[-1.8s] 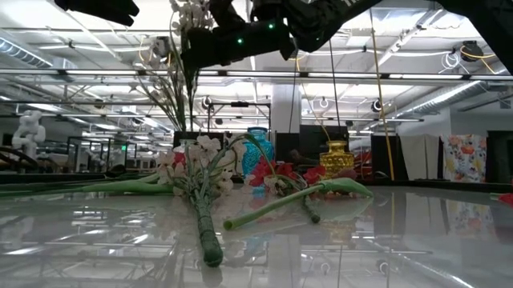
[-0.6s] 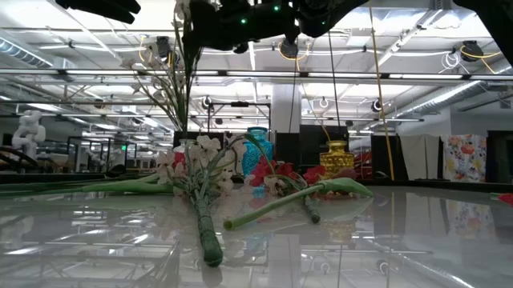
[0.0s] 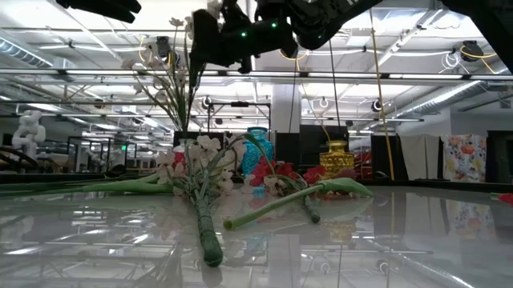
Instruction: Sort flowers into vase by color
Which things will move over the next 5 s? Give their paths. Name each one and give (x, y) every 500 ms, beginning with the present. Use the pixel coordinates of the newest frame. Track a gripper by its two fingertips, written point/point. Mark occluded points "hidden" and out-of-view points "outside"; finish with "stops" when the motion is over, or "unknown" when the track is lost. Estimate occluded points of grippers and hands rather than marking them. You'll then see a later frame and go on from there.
white flower bunch: (197, 70) (202, 81) (205, 82) (213, 77) (217, 79) (214, 90) (213, 98) stops
robot's left gripper: (134, 19)/(139, 10) (135, 18)/(140, 9) (135, 17)/(141, 8) (135, 17)/(140, 8) (135, 17)/(141, 8) (135, 17)/(140, 8) (135, 17)/(141, 8) (135, 17)/(141, 6) (139, 19)/(143, 3) (130, 12)/outside (126, 19)/outside
robot's right gripper: (193, 57)/(193, 57) (199, 65)/(200, 66) (198, 67)/(202, 70) (206, 56)/(222, 67) (213, 42)/(229, 55) (211, 49)/(225, 64) (224, 55)/(237, 68) (276, 42)/(287, 55) outside outside (197, 105)/(242, 136)

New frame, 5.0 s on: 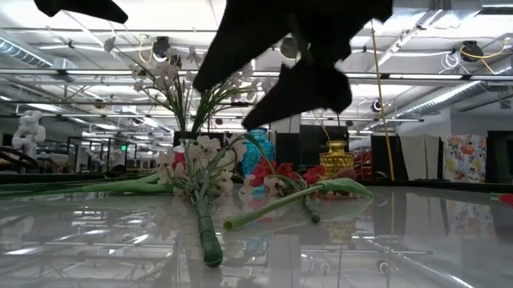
white flower bunch: (202, 186) (202, 186) (223, 182) (238, 54) hidden hidden hidden hidden hidden hidden hidden
pink tulip: (311, 194) (311, 194) (323, 193) (332, 192) stops
robot's left gripper: (126, 19)/outside (126, 19)/outside (136, 24)/(136, 4) (143, 8)/outside outside outside outside outside outside outside outside
robot's right gripper: (199, 97)/(243, 130) (181, 174)/(225, 185) (200, 185)/(208, 187) (212, 48)/(212, 49) outside outside outside outside outside outside outside

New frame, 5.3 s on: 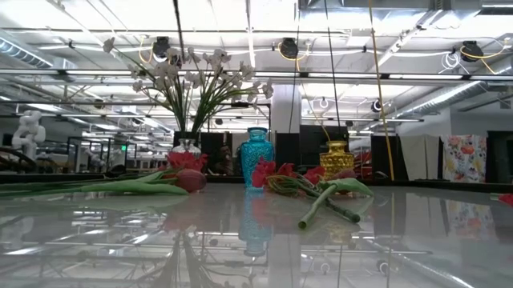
white flower bunch: (178, 16) (182, 27) (185, 37) (183, 52) (179, 62) (179, 72) (177, 70) (178, 69) (179, 63) (180, 58) (183, 68)
robot's left gripper: outside (173, 25)/(174, 25) (186, 37)/(186, 37) (186, 49)/(186, 49) (180, 59)/(181, 59) (178, 72)/(184, 71) (178, 61)/(187, 60) (180, 57)/(188, 57) (186, 47)/(191, 47) (190, 40)/(191, 40) (192, 52)/(193, 52)

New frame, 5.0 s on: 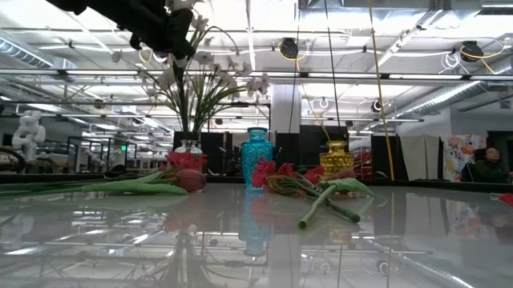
white flower bunch: (183, 68) (184, 75) (184, 80) (184, 84) (186, 85) stops
robot's left gripper: (192, 52)/(193, 52) (194, 61)/(196, 61) (187, 60)/(200, 61) (167, 69)/(184, 71) (152, 80)/(166, 84) (135, 82)/(146, 78) (129, 53)/(145, 40) (152, 62)/(166, 66) (161, 56)/(172, 59) (158, 53)/(168, 57) (150, 33)/(159, 37)

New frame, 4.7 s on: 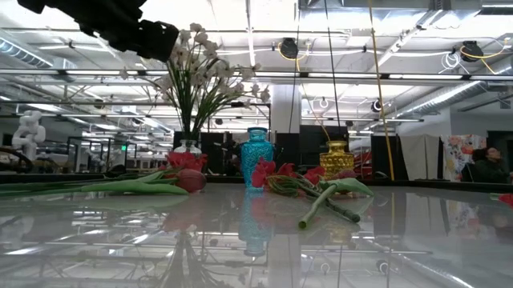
pink tulip: (120, 186) (120, 186) (120, 186) (120, 186) (120, 186) (120, 186) (121, 186) (122, 185) (129, 175) (144, 114) (136, 2)
robot's left gripper: (155, 48)/(165, 52) (145, 21)/(154, 23) outside (95, 15)/outside (72, 138)/(64, 131) (102, 157)/(95, 157) (113, 183)/(110, 188) (113, 183)/(111, 190) (119, 183)/(119, 184) (147, 110)/(147, 110) outside
robot's right gripper: outside outside outside/(327, 19) outside/(339, 17) (328, 1)/(331, 21) (328, 3)/(330, 22) (328, 3)/(330, 22) (329, 3)/(330, 22) (330, 2)/(331, 21) (330, 1)/(331, 20) outside

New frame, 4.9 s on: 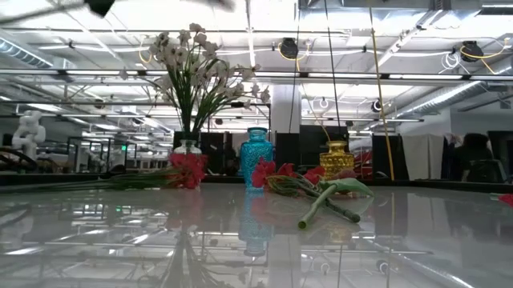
pink tulip: (136, 2) hidden hidden hidden hidden (200, 3) (215, 8) (228, 13) (254, 12) (266, 11) (272, 10)

